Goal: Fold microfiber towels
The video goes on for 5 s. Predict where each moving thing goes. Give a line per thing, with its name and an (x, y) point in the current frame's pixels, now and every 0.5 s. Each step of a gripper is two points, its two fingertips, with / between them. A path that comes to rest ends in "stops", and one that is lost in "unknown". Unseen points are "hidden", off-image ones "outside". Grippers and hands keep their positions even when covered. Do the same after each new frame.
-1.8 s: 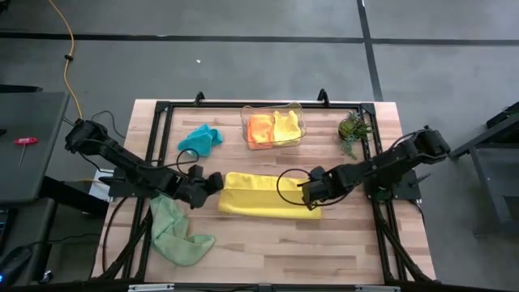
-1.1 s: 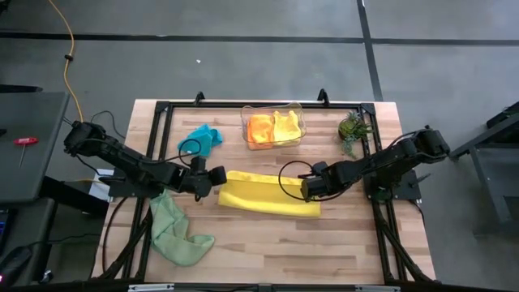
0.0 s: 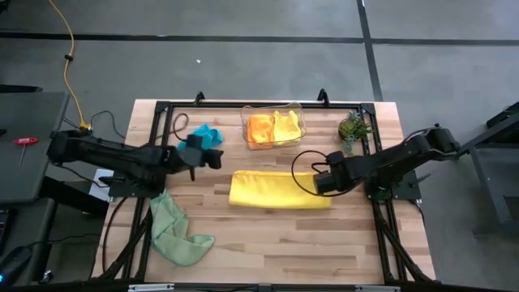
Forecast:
yellow microfiber towel: (281, 190) (285, 188) (285, 188) (285, 188) (286, 188) (289, 188) (293, 186) (290, 186) (277, 186) (272, 186) (271, 186)
robot's left gripper: (218, 152)/(223, 153) (214, 145)/(219, 147) (214, 143)/(215, 147) (210, 142)/(210, 146) (211, 142)/(212, 147) (211, 142)/(212, 147) (211, 142)/(212, 147) (211, 144)/(213, 148) (219, 153)/(221, 157) (227, 166)/(229, 171) (240, 183)/(240, 183)
robot's right gripper: (329, 176)/(342, 172) (330, 180)/(343, 176) (330, 181)/(341, 176) (330, 186)/(340, 183) (324, 188)/(334, 185) (332, 185)/(332, 185) (338, 177)/(338, 177) (308, 181)/(308, 181) (283, 184)/(283, 184) (276, 184)/(276, 184) (276, 185)/(276, 185)

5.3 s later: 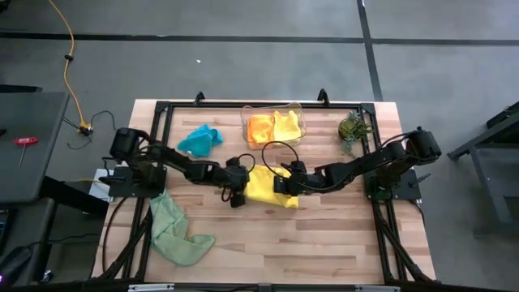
robot's left gripper: (249, 187)/(249, 187) (250, 193)/(250, 193) (251, 192)/(251, 192) (251, 192)/(251, 192) (251, 192)/(251, 192) (238, 186)/(238, 186) (231, 165)/(231, 165) (229, 158)/(229, 158) (229, 160)/(229, 160) (227, 159)/(227, 159) (211, 153)/(211, 153)
robot's right gripper: (276, 187)/(276, 187) (271, 181)/(271, 181) (267, 187)/(267, 187) (265, 184)/(266, 184) (254, 173)/(260, 177) (261, 175)/(268, 173) (264, 180)/(267, 176) (260, 185)/(260, 185) (245, 185)/(245, 185) (260, 176)/(260, 176) (297, 169)/(298, 169)

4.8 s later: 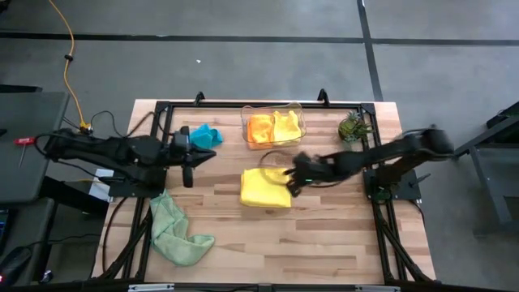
yellow microfiber towel: (266, 188) (266, 188) (266, 188) (266, 188) (266, 188) (266, 188) (265, 188) (267, 186) (276, 171) (279, 147) (270, 129)
robot's right gripper: (291, 176)/(291, 176) (291, 159)/(294, 156) (286, 158)/(291, 149) (288, 161)/(293, 153) (297, 178)/(307, 177) (284, 187)/(294, 187) (277, 193)/(286, 192) (284, 189)/(285, 189) (286, 166)/(286, 166) (287, 125)/(287, 125) (277, 107)/(277, 107)

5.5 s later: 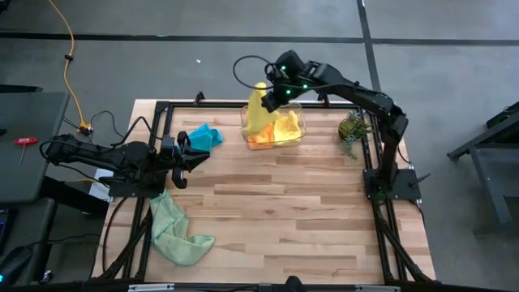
yellow microfiber towel: (261, 110) (260, 114) (261, 118) (267, 123) (272, 127) (272, 127) stops
robot's right gripper: (263, 107)/(263, 107) (258, 106)/(258, 106) (269, 119)/(269, 119) (285, 115)/(285, 115) (288, 122)/(288, 122) (287, 124)/(287, 124) (288, 123)/(295, 121) (273, 119)/(277, 117) (278, 135)/(278, 135) (267, 113)/(267, 112) (277, 145)/(277, 145)

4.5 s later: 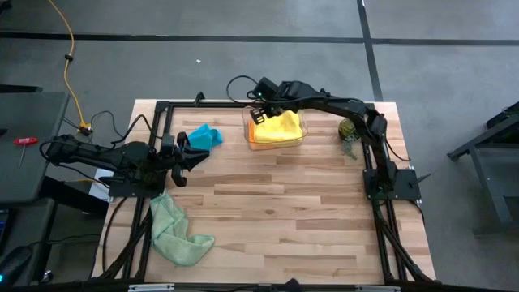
blue microfiber towel: (201, 141) (201, 141) (201, 141) (201, 141) (201, 141) (201, 141) (201, 140) (206, 146) (221, 163) (237, 177) (254, 188)
robot's left gripper: (209, 153)/(209, 154) (210, 156)/(210, 157) (217, 154)/(217, 154) (228, 152)/(228, 152) (212, 143)/(216, 149) (200, 152)/(206, 160) (197, 142)/(202, 151) (203, 144)/(203, 145) (217, 160)/(217, 160) (257, 184)/(257, 184) (247, 176)/(247, 176)
robot's right gripper: (267, 113)/(267, 112) (277, 145)/(277, 145) (300, 153)/(300, 153) (307, 149)/(307, 149) (301, 153)/(301, 153) (301, 153)/(301, 153) (301, 151)/(301, 151) (301, 151)/(301, 151) (301, 151)/(301, 151) (301, 151)/(301, 151) (298, 158)/(298, 157)

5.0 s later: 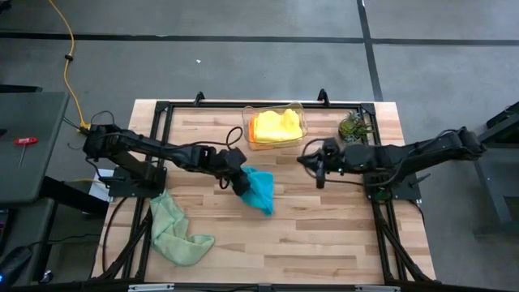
robot's right gripper: (297, 160)/(297, 159) (284, 207)/(284, 198) (274, 217)/(275, 207) (274, 219)/(279, 210) (273, 217)/(279, 211) (273, 211)/(278, 207) (280, 211)/(281, 209) (288, 213)/(288, 211) (285, 216)/(286, 211) (280, 215)/(281, 208) (281, 212)/(282, 206)

